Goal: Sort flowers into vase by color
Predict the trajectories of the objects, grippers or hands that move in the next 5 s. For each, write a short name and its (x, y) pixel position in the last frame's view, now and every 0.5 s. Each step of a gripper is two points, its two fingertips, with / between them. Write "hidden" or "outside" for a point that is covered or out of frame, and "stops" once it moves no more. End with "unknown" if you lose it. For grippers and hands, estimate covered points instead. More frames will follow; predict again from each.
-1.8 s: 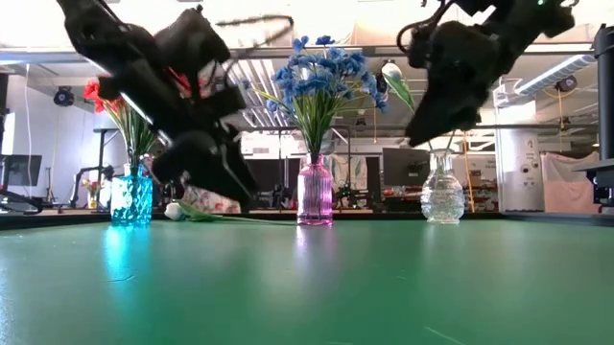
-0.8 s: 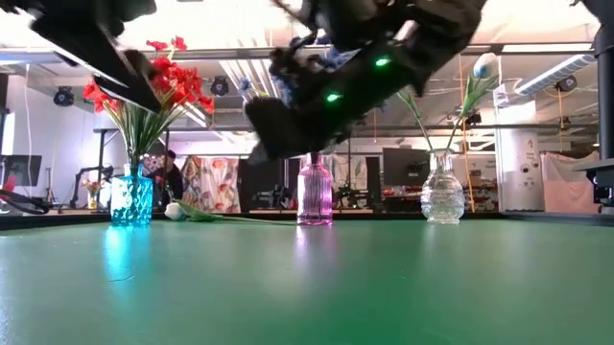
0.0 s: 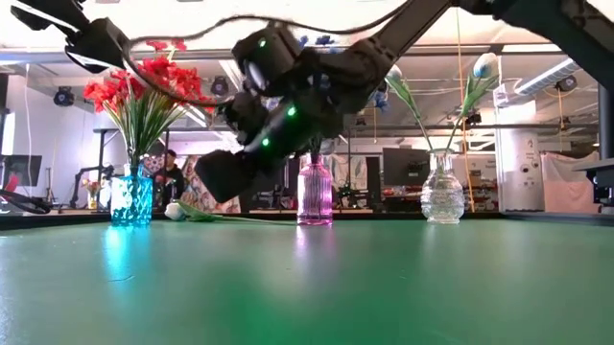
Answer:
robot's left gripper: (123, 63)/(82, 27) (125, 52)/(85, 15) (131, 51)/(95, 17) (136, 52)/(103, 22) (140, 55)/(110, 27) (148, 69)/(124, 49) (201, 83)/(195, 81) (244, 174)/(247, 193) (254, 194)/(248, 215) (251, 193)/(242, 214) (253, 189)/(246, 208)
robot's right gripper: (225, 184)/(241, 175) (232, 197)/(244, 190) (236, 209)/(251, 201) (218, 211)/(235, 205) (212, 214)/(228, 207) (208, 197)/(224, 184) (294, 116)/(307, 112) (335, 53)/(345, 55) stops

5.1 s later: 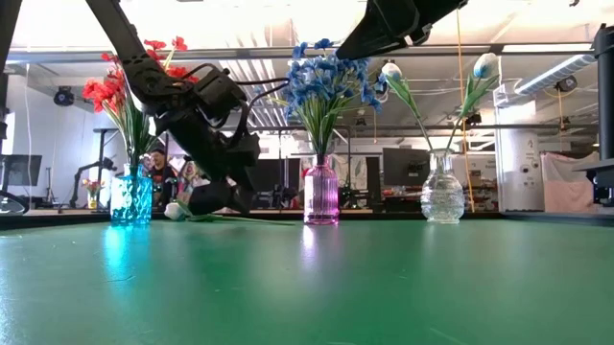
white and blue tulip: (223, 216) (223, 216) (223, 216) (223, 216) (225, 216) (228, 216) (228, 217) (229, 218) (235, 219) (239, 220) (240, 220)
robot's left gripper: (254, 190)/(248, 208) (251, 213)/(247, 223) (252, 208)/(252, 209) (254, 218)/(254, 218) (253, 223)/(253, 223) (244, 224)/(244, 224) (244, 221)/(244, 222) (248, 224)/(248, 224) (250, 205)/(250, 205) (236, 167)/(236, 167) (211, 119)/(211, 119)
robot's right gripper: (338, 55)/(348, 57) (339, 55)/(348, 57) (339, 56)/(349, 57) (339, 55)/(349, 57) (338, 53)/(348, 56) (338, 53)/(348, 56) (337, 52)/(348, 55) (337, 52)/(348, 55) (337, 52)/(348, 56) (330, 57)/(340, 64) (291, 114)/(305, 117)

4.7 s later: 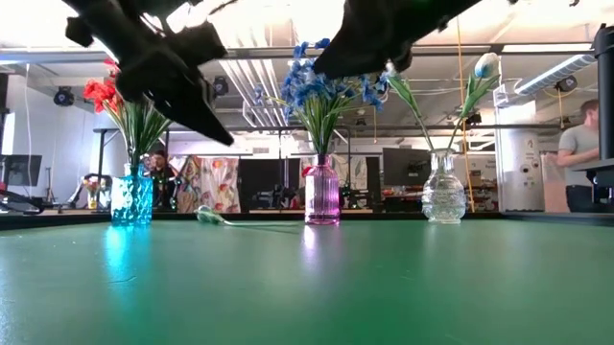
white and blue tulip: (240, 220) (241, 220) (241, 220) (249, 222) (267, 225) (285, 229) (293, 230) (291, 224) (332, 142) (375, 85) (400, 78)
robot's left gripper: (231, 143)/(231, 143) (205, 102)/(205, 102) (191, 100)/(191, 100) (192, 108)/(192, 108) (189, 112)/(189, 112) (196, 108)/(196, 108) (199, 101)/(199, 101) (197, 103)/(197, 103) (200, 65)/(200, 65) (221, 3)/(221, 3) (233, 7)/(233, 7)
robot's right gripper: (314, 70)/(326, 76) (274, 149)/(289, 151) (259, 213)/(282, 207) (283, 233)/(288, 232) (396, 205)/(396, 206) (399, 143)/(400, 153) (220, 191)/(237, 194) (209, 234)/(217, 233) (251, 162)/(251, 162) (340, 0)/(340, 0) (394, 2)/(394, 2)

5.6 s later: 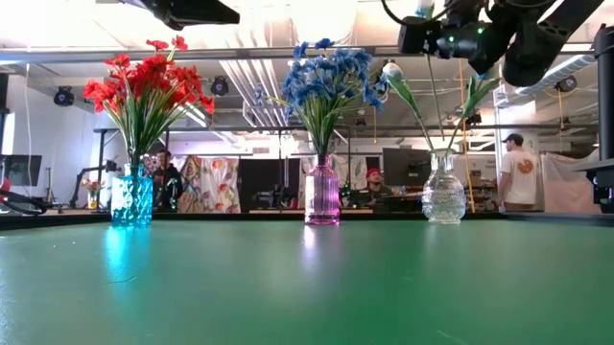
white and blue tulip: (431, 69) (429, 90) (427, 108) (427, 114) (425, 130) stops
robot's left gripper: (237, 17)/(237, 17) (239, 19)/(239, 19) (238, 19)/(238, 19) (238, 20)/(238, 20) (238, 22)/(238, 22) (238, 23)/(238, 23) (233, 16)/(233, 16) outside outside (182, 23)/(182, 23) outside
robot's right gripper: (420, 35)/(421, 35) (419, 49)/(419, 49) (412, 63)/(413, 63) (413, 66)/(413, 66) (404, 65)/(415, 65) (408, 62)/(431, 59) (413, 40)/(443, 35) outside outside outside outside

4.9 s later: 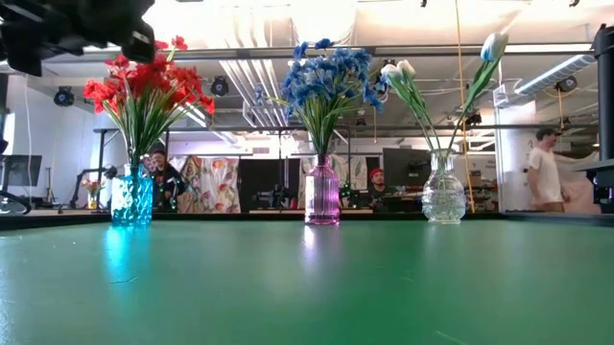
robot's left gripper: outside outside outside outside (14, 20)/(14, 20) (25, 29)/(25, 29) stops
robot's right gripper: outside outside outside outside outside outside/(495, 5) outside/(492, 18) (494, 18)/(487, 32) (496, 85)/(484, 88) (491, 94)/(476, 101) (505, 90)/(481, 99)

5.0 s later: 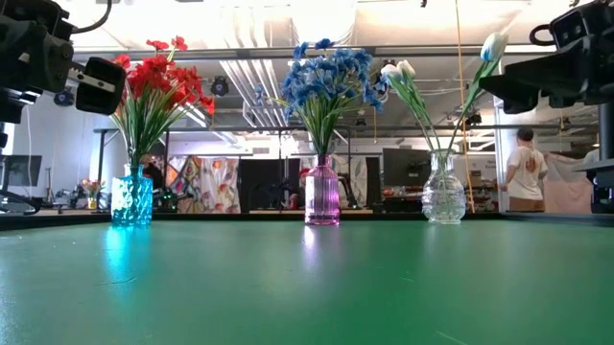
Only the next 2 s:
robot's right gripper: (505, 90)/(481, 99) (505, 103)/(480, 111) stops

